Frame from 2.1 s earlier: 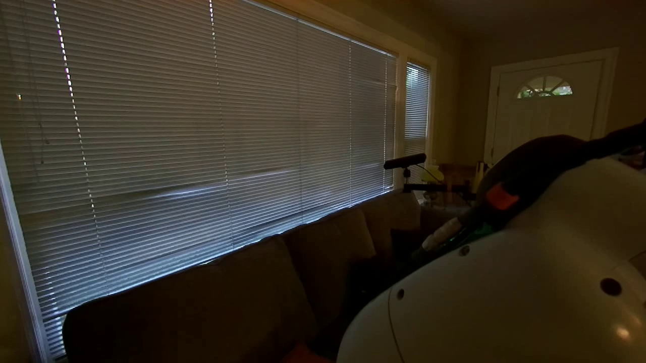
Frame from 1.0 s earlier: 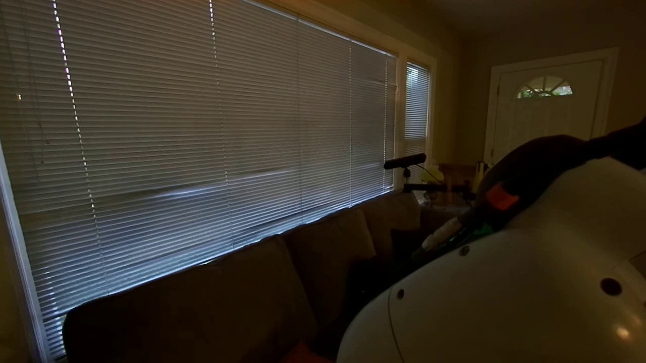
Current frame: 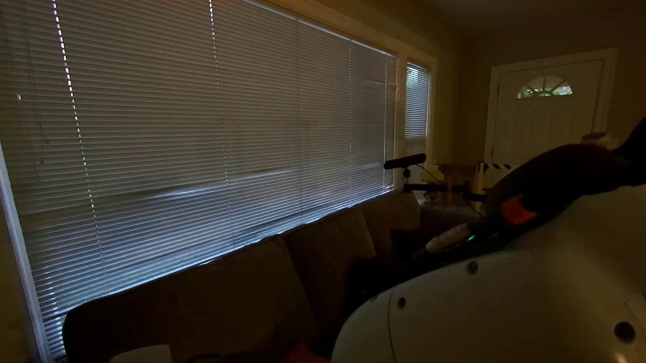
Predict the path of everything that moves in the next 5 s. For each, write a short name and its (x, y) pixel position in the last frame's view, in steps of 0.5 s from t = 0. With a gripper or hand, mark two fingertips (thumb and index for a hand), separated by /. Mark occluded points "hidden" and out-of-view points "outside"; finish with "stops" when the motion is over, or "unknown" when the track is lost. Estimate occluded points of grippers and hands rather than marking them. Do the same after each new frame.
white VR controller: (596, 144) (595, 147) (599, 150) (601, 151) (601, 150) (591, 148) (580, 146) (574, 147) (568, 147) (561, 151) (557, 157)
human hand: (591, 142)/(580, 146) (590, 146)/(578, 149) (593, 149)/(580, 151) (597, 151)/(584, 153) (597, 151)/(585, 152) (587, 148)/(574, 150) (579, 147)/(566, 149) (573, 147)/(561, 150) (568, 147)/(557, 151) (562, 149)/(550, 154) (558, 154)/(547, 161)
gripper: outside outside outside outside outside outside outside outside outside (198, 351)/(193, 353) (240, 339)/(235, 340)

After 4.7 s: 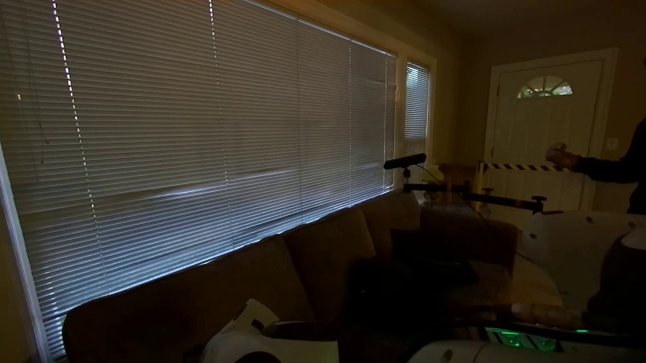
white VR controller: (557, 154) (556, 160) (566, 160) (577, 159) (572, 163) (564, 169) (560, 170) hidden hidden hidden hidden
human hand: (558, 151)/(547, 157) (558, 157)/(547, 165) (568, 159)/(556, 166) (578, 161)/(566, 166) (575, 166)/(563, 170) (568, 169)/(556, 174) (564, 170)/(554, 176) outside outside outside outside
gripper: (219, 343)/(214, 344) (252, 343)/(248, 344) (255, 346)/(251, 347) (265, 341)/(261, 342) (292, 318)/(289, 319) (309, 321)/(306, 321) (319, 328)/(316, 327) (312, 336)/(309, 335) (304, 354)/(301, 353) outside outside

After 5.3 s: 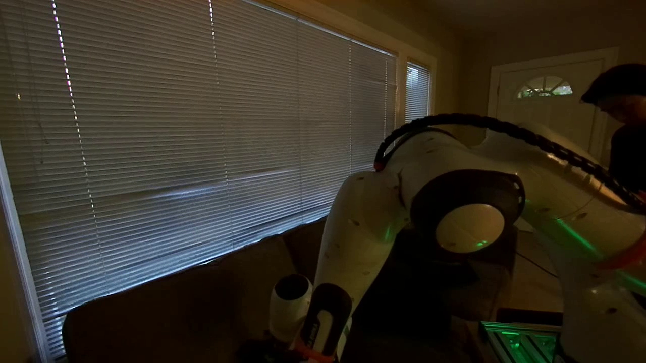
white VR controller: hidden hidden hidden hidden hidden hidden hidden hidden (571, 169) (579, 166) (592, 161)
human hand: outside outside outside outside outside outside outside outside (570, 167)/(558, 173) (578, 164)/(565, 171) (590, 159)/(578, 168)
gripper: outside (282, 362)/(279, 360) (277, 360)/(275, 358) (272, 359)/(271, 355) (272, 348)/(270, 345) (278, 345)/(277, 342) (278, 355)/(277, 351) (261, 354)/(260, 351) outside outside (258, 360)/(257, 356)

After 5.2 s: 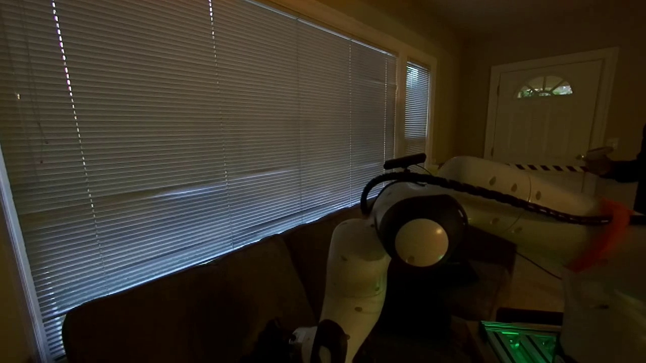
white VR controller: (598, 158) (599, 165) (598, 178) (583, 187) (576, 187) (577, 188) (578, 190) (581, 189) (585, 186) stops
human hand: (595, 157)/(582, 166) (594, 165)/(582, 169) (594, 177)/(583, 181) (580, 186)/(569, 188) (574, 186)/(563, 188) (575, 188)/(563, 190) (576, 190)/(564, 192) (580, 187)/(568, 189) (584, 183)/(573, 185) (587, 182)/(576, 185) (588, 188)/(576, 192)
gripper: (256, 348)/(256, 344) (256, 344)/(256, 341) (262, 351)/(262, 347) outside outside outside/(266, 361) outside outside outside (293, 361)/(293, 358) (310, 357)/(310, 354)

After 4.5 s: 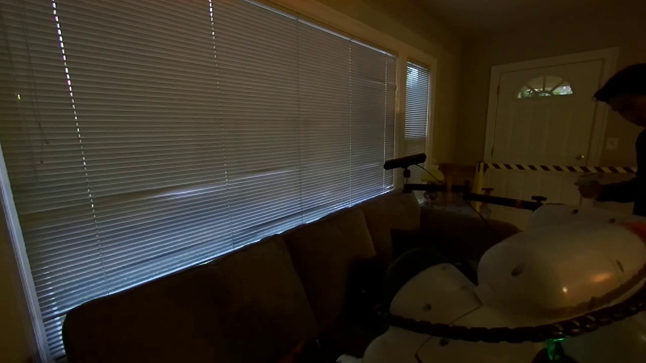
white VR controller: (587, 186) (588, 189) (584, 188) (582, 185) (580, 183) (577, 186) (576, 190) (576, 191) (575, 191) (574, 186) (573, 181)
human hand: (587, 183)/(576, 186) (588, 188)/(576, 191) (583, 187)/(571, 189) (579, 185)/(567, 186) (576, 182)/(565, 183) (575, 187)/(564, 189) (576, 192)/(565, 194) (577, 191)/(565, 194) (577, 189)/(565, 194) (575, 185)/(563, 188) (572, 181)/(561, 181)
gripper: (294, 361)/(294, 357) (310, 357)/(310, 354) (310, 357)/(309, 354) (310, 362)/(310, 358) outside outside outside outside outside outside outside

